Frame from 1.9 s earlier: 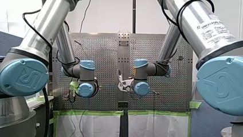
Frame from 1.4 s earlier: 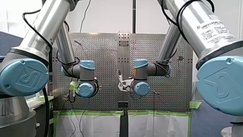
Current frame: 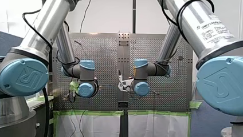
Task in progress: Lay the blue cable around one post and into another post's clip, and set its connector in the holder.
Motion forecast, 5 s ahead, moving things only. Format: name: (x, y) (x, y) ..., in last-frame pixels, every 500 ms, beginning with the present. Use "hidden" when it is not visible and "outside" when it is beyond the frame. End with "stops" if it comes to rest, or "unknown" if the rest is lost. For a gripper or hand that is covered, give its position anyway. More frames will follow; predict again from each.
blue cable: (90, 101) (90, 101) (90, 102) (90, 102) (90, 102) (91, 103) (90, 102) (87, 100) (86, 96) (84, 92) (82, 89)
robot's left gripper: (95, 83) (95, 83) (96, 84) (96, 84) (96, 84) (96, 84) (98, 84) (98, 77) (99, 65) (94, 59) (90, 56)
robot's right gripper: (132, 81) (132, 81) (132, 82) (132, 82) (132, 82) (132, 82) (133, 78) (134, 68) (133, 65) (133, 59) (128, 53)

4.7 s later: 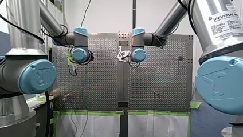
blue cable: (83, 90) (82, 87) (81, 85) (79, 82) (78, 77) (75, 75) (72, 73) (68, 72) (65, 71) (61, 70) (61, 71)
robot's left gripper: (92, 57) (90, 56) (90, 51) (88, 45) (85, 36) (83, 30) (79, 29) (75, 28) (68, 29) (61, 33) (64, 35)
robot's right gripper: (131, 57) (127, 51) (122, 45) (118, 38) (116, 34) (113, 29) (109, 30) (104, 31) (102, 32) stops

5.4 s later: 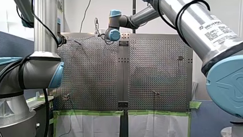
blue cable: (61, 71) (62, 72) (63, 72) (65, 71) (69, 70) (74, 70) (80, 70) (85, 70) (89, 70) (94, 69) (98, 69)
robot's left gripper: (64, 40) (67, 45) (70, 46) (71, 47) (72, 47) (72, 47) stops
robot's right gripper: (105, 34) (110, 36) (117, 40) (126, 49) (130, 54) (138, 60) (147, 76) (153, 89) (158, 94) (167, 98) (176, 101)

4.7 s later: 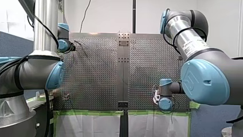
blue cable: (96, 69) (99, 68) (103, 68) (104, 69) (104, 72) (103, 73) (102, 75) (101, 76) (100, 78) stops
robot's right gripper: (171, 99) (178, 101) (184, 101) (188, 100) (180, 102) (175, 100) (170, 98) (165, 98) (161, 98) (159, 98) (159, 98)

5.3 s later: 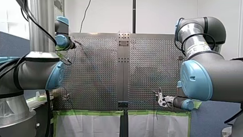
robot's left gripper: (73, 46) (72, 46) (69, 35) (74, 30) (74, 26) (77, 19) (78, 20) (78, 22) (78, 24) (77, 30) (76, 32)

